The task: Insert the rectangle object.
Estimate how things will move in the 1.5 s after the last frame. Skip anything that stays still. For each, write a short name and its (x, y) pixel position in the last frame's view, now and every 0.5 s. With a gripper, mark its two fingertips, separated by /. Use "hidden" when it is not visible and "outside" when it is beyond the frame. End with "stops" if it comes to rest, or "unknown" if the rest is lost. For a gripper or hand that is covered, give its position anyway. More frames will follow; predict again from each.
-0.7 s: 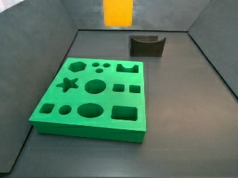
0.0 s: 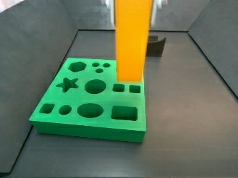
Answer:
orange rectangular block: (132, 36) (129, 61) (127, 79) (125, 86)
robot gripper: (113, 26)/(152, 26) (111, 53)/(150, 54) (108, 74)/(147, 76) (105, 83)/(144, 85)

